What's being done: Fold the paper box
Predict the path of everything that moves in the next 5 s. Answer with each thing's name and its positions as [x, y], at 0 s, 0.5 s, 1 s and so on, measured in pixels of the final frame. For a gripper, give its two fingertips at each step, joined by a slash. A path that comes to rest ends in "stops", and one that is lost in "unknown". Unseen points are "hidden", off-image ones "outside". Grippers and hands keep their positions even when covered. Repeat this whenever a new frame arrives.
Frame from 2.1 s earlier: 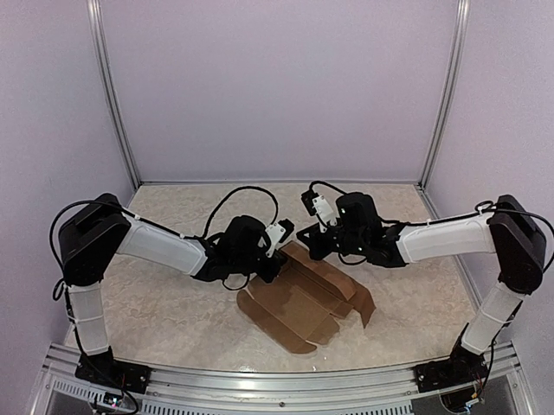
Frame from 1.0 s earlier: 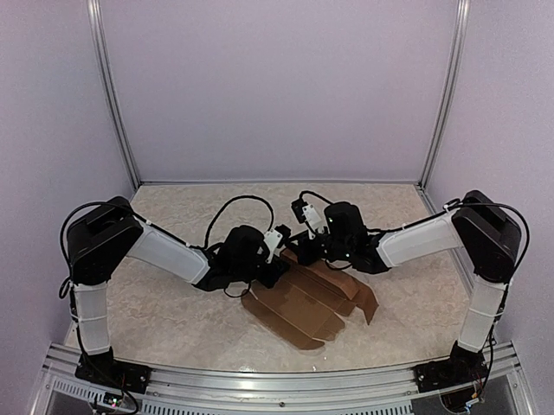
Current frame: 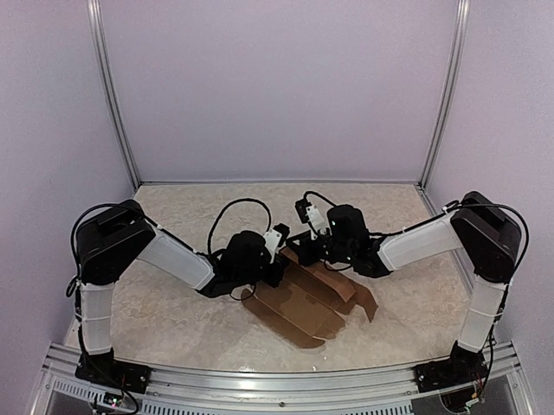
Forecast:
brown cardboard box: [308, 291] [306, 292] [308, 289] [306, 290] [306, 290] [305, 290] [301, 286] [290, 276] [286, 273] [286, 271] [287, 266]
robot's left gripper: [287, 261]/[288, 261] [280, 256]/[290, 261] [286, 258]/[289, 259] [283, 257]/[291, 261] [275, 262]/[284, 266] [276, 258]/[284, 262] [278, 261]/[279, 261] [263, 249]/[264, 249] [253, 251]/[255, 251] stops
robot's right gripper: [287, 243]/[287, 243] [287, 243]/[287, 243] [288, 243]/[288, 243] [288, 243]/[288, 243] [288, 243]/[288, 243] [288, 243]/[288, 243] [289, 245]/[289, 245] [308, 235]/[315, 232] [330, 240]/[330, 240] [330, 248]/[330, 248] [320, 247]/[320, 247]

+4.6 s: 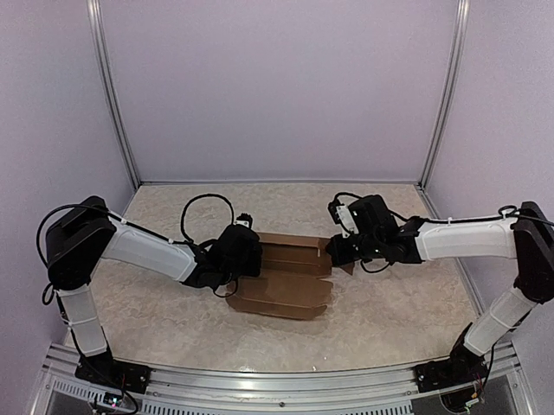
brown cardboard box: [286, 271] [287, 265] [286, 255] [283, 242] [283, 230] [287, 219] [287, 216] [290, 217] [290, 224] [284, 221] [276, 228]
robot's left gripper: [251, 254]/[252, 254] [254, 254]/[256, 254] [256, 249]/[257, 249] [249, 236]/[250, 236] [251, 229]/[252, 229] [263, 223]/[264, 222] [266, 224]/[267, 223] [268, 226]/[268, 226] [265, 226]/[265, 226] [259, 219]/[259, 219] [247, 214]/[248, 214]
robot's right gripper: [328, 248]/[328, 248] [317, 241]/[317, 241] [315, 232]/[315, 232] [322, 221]/[322, 221] [337, 234]/[337, 234] [339, 221]/[339, 221] [332, 204]/[332, 204] [323, 209]/[323, 209] [323, 219]/[323, 218] [342, 225]/[342, 225] [357, 241]/[360, 235]

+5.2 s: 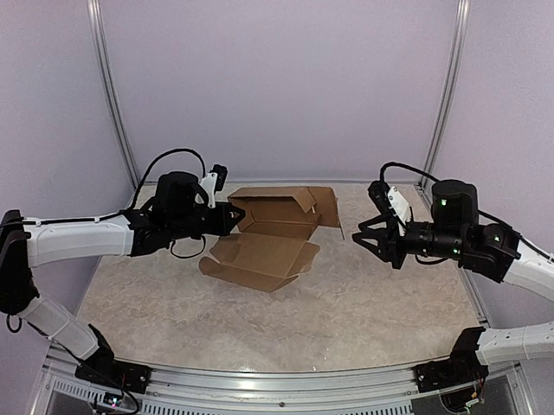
brown cardboard box: [271, 232] [267, 242] [264, 249] [260, 253] [255, 254] [259, 251] [263, 244] [264, 242] [263, 244] [267, 254] [272, 268]
robot's left gripper: [242, 214]/[243, 214] [235, 221]/[236, 222] [236, 224]/[237, 224] [235, 226]/[236, 226] [229, 228]/[230, 229] [229, 232]/[231, 232] [229, 231]/[230, 231] [226, 229]/[231, 229] [221, 233]/[244, 234] [212, 237]/[244, 240] [206, 224]/[236, 227]
robot's right gripper: [354, 238]/[359, 228] [335, 238]/[342, 223] [320, 240]/[326, 225] [306, 245]/[313, 230] [292, 245]/[304, 231] [290, 232]/[304, 223] [295, 224]/[300, 222] [295, 215]/[296, 215] [291, 216]/[291, 216] [291, 221]/[292, 221] [286, 238]/[287, 237]

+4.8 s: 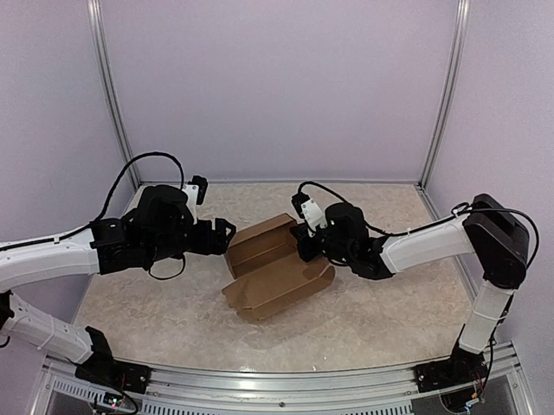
brown cardboard box: [273, 265] [270, 276] [268, 288] [268, 295] [269, 297] [269, 296] [270, 295] [270, 295] [270, 294] [274, 294] [284, 295]
robot's left gripper: [203, 226]/[235, 229] [230, 226]/[249, 230] [262, 240]/[262, 240] [267, 251]/[268, 251] [271, 256]/[271, 256] [271, 256]/[271, 256] [271, 256]/[272, 256] [269, 254]/[270, 255] [257, 238]/[258, 238] [248, 242]/[250, 243] [237, 236]/[247, 236]
robot's right gripper: [291, 230]/[292, 230] [279, 249]/[280, 248] [276, 252]/[277, 252] [277, 259]/[278, 258] [275, 264]/[281, 258] [272, 260]/[276, 256] [273, 258]/[273, 257] [271, 259]/[276, 255] [274, 258]/[274, 258] [271, 262]/[278, 255] [280, 264]/[293, 250]

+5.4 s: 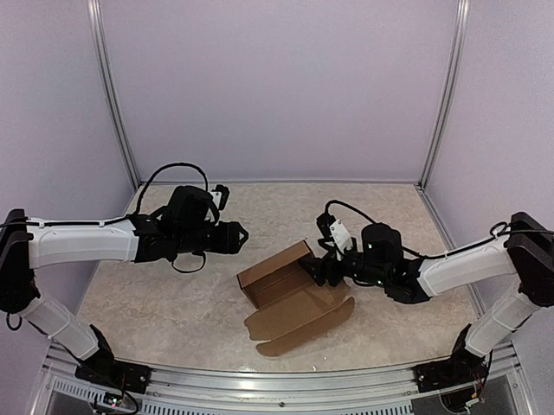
brown cardboard box: [292, 296] [294, 303] [294, 303] [294, 303] [294, 303] [294, 303] [296, 297] [302, 288] [309, 279] [316, 270] [325, 264]
robot's left gripper: [226, 234]/[247, 235] [227, 232]/[248, 234] [228, 235]/[250, 238] [230, 236]/[252, 239] [225, 240]/[247, 243] [224, 238]/[246, 242] [224, 238]/[245, 241] [217, 236]/[239, 241] [211, 230]/[233, 235] [204, 232]/[227, 237] [202, 230]/[224, 235]
robot's right gripper: [299, 261]/[319, 242] [316, 277]/[342, 257] [333, 287]/[361, 271] [340, 313]/[362, 310] [345, 325]/[359, 330] [345, 324]/[353, 329] [345, 321]/[345, 321] [338, 286]/[338, 286] [342, 252]/[342, 252] [356, 234]/[356, 234] [371, 213]/[371, 213]

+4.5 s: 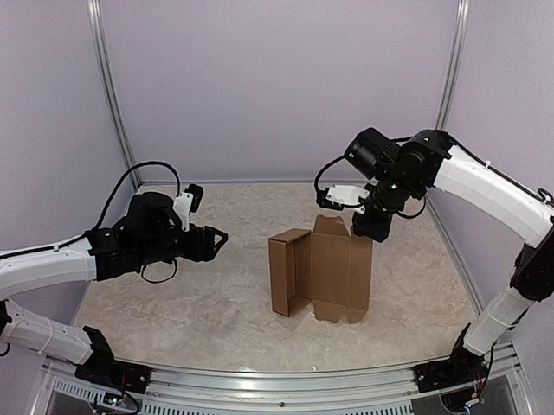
brown cardboard box: [317, 270] [325, 263] [333, 257] [333, 255] [318, 261] [318, 261] [317, 261] [317, 261] [310, 260] [289, 258] [282, 268]
robot's left gripper: [204, 232]/[226, 237] [202, 230]/[224, 235] [202, 231]/[224, 235] [201, 236]/[223, 241] [202, 235]/[224, 240] [207, 235]/[229, 239] [217, 233]/[239, 238] [219, 232]/[243, 238] [212, 227]/[237, 233] [204, 235]/[229, 241] [210, 244]/[233, 252]
robot's right gripper: [357, 233]/[357, 233] [371, 212]/[371, 212] [347, 208]/[346, 206] [330, 215]/[327, 204] [332, 216]/[331, 194] [355, 210]/[376, 183] [358, 256]/[381, 241] [346, 253]/[361, 243] [341, 244]/[342, 243] [323, 241]/[323, 241] [308, 242]/[308, 242]

